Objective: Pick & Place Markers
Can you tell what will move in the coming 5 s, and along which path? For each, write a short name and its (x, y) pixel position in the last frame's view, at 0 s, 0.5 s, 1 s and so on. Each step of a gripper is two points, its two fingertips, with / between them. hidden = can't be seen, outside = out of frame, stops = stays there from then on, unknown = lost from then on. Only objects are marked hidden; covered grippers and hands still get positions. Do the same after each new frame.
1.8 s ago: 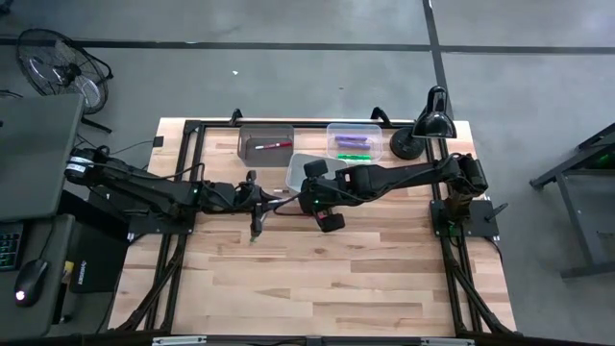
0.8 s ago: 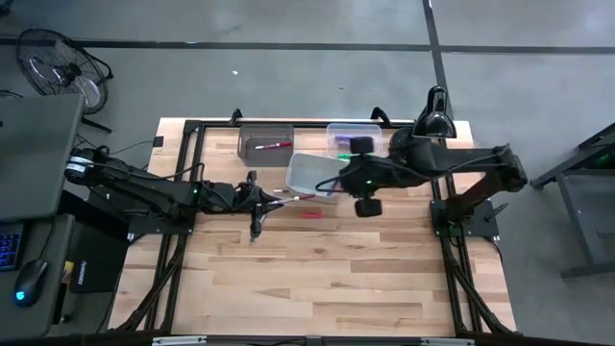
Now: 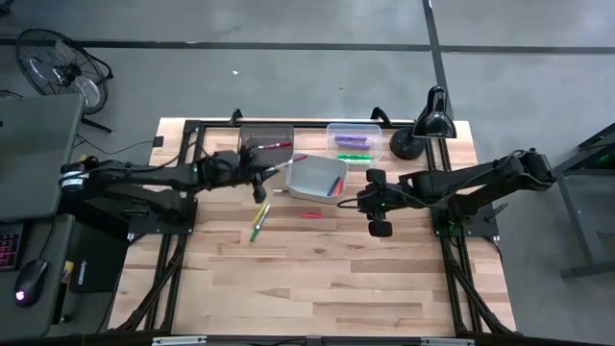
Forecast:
white marker with magenta cap: (285, 163) (274, 142) (273, 143) (272, 145) (271, 154) stops
robot's left gripper: (278, 167)/(279, 169) (265, 147)/(266, 149) (264, 145)/(265, 147) (261, 148)/(262, 149) (261, 147)/(264, 151) (268, 154)/(270, 160) (271, 178)/(272, 185) (275, 184)/(276, 191) (279, 188)/(280, 195) stops

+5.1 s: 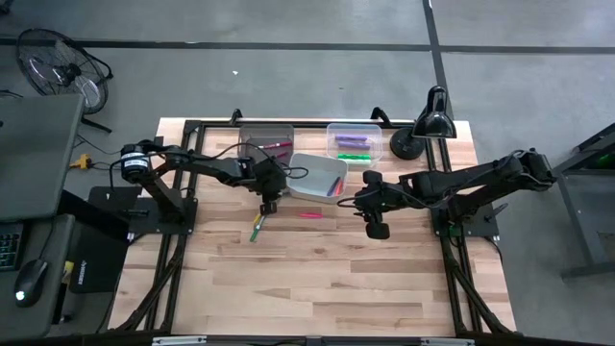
white marker with black cap: (291, 190) (291, 192) (290, 204) (294, 210) (297, 216) (308, 218) (332, 212) (337, 209) (336, 207) (325, 194) (304, 170)
robot's left gripper: (280, 192)/(281, 196) (280, 198)/(280, 200) (278, 207)/(278, 208) (274, 216)/(274, 217) (278, 217)/(277, 218) (293, 218)/(292, 219) (316, 211)/(316, 213) (322, 208)/(322, 209) (321, 206)/(321, 208) (311, 196)/(311, 198) (286, 161)/(286, 162)
robot's right gripper: (355, 214)/(354, 205) (356, 215)/(355, 206) (357, 215)/(356, 206) (357, 215)/(356, 206) (357, 216)/(356, 207) (348, 222)/(348, 213) (345, 227)/(344, 218) (338, 218)/(338, 209) (337, 216)/(337, 206) (340, 209)/(341, 200) (344, 212)/(346, 203)

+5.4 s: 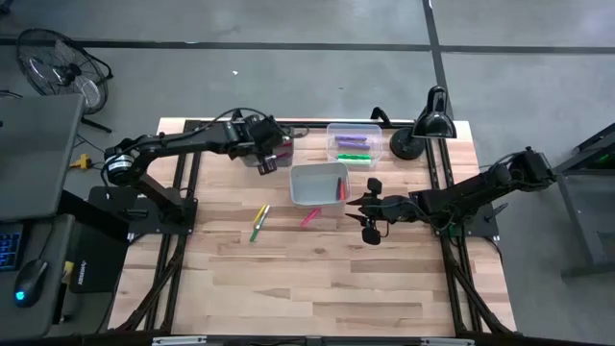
white marker with black cap: (287, 151) (275, 139) (271, 139) stops
robot's left gripper: (268, 142)/(269, 143) (259, 141)/(259, 142) (257, 140)/(258, 141) (257, 145)/(257, 146) (256, 144)/(257, 147) (255, 143)/(257, 146) (255, 148)/(256, 151) (261, 178)/(262, 182) (288, 205)/(290, 209) (301, 214)/(303, 218) (303, 217)/(305, 221)
robot's right gripper: (345, 214)/(346, 206) (345, 216)/(346, 207) (345, 216)/(346, 207) (345, 216)/(346, 207) (345, 216)/(346, 207) (345, 216)/(346, 207) (347, 217)/(348, 208) (348, 222)/(348, 213) (351, 227)/(350, 218) stops

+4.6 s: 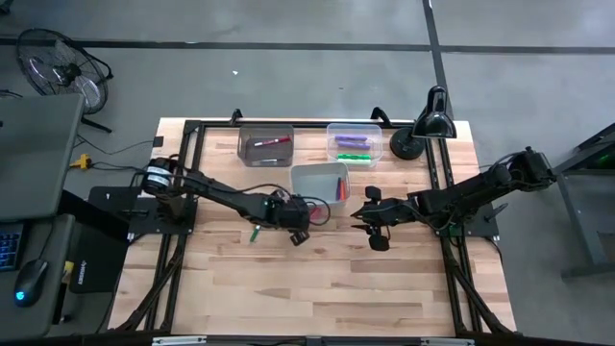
robot's left gripper: (300, 213)/(302, 217) (303, 217)/(305, 221) (302, 217)/(304, 221) (302, 217)/(304, 221) (302, 218)/(304, 222) (303, 218)/(305, 222) (303, 223)/(306, 226) (303, 221)/(306, 224) (304, 219)/(307, 222) (311, 224)/(314, 227) (307, 221)/(309, 224)
robot's right gripper: (352, 227)/(351, 218) (351, 227)/(351, 218) (349, 223)/(349, 214) (342, 223)/(342, 214) (339, 209)/(340, 201) (332, 205)/(333, 197) (331, 207)/(331, 198) (339, 207)/(340, 199) (350, 223)/(351, 214) (354, 231)/(353, 222) (355, 233)/(354, 224)

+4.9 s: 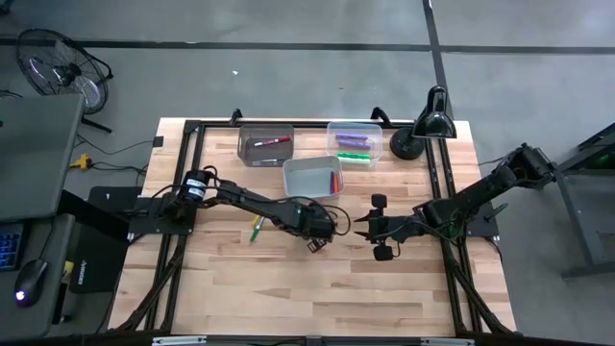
robot's left gripper: (307, 221)/(309, 224) (313, 218)/(316, 222) (319, 216)/(324, 224) (309, 214)/(316, 224) (308, 212)/(316, 221) (309, 210)/(315, 220) (312, 205)/(313, 217) (316, 207)/(316, 219) stops

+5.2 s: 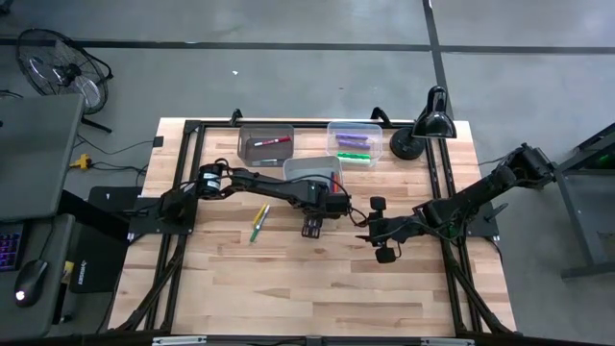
robot's left gripper: (318, 208)/(316, 220) (317, 212)/(316, 218) (315, 214)/(315, 216) (316, 215)/(316, 218) (311, 213)/(310, 215) (309, 191)/(309, 194) (298, 169)/(298, 171) (310, 162)/(311, 165) (308, 172)/(308, 174) (313, 175)/(313, 177) (318, 173)/(318, 175)
robot's right gripper: (356, 236)/(355, 227) (356, 236)/(355, 227) (356, 236)/(355, 227) (357, 237)/(356, 228) (364, 238)/(363, 229) (365, 238)/(364, 229) (365, 238)/(364, 229) (364, 237)/(363, 229) (364, 234)/(363, 225) (381, 213)/(381, 204) (386, 208)/(386, 199)

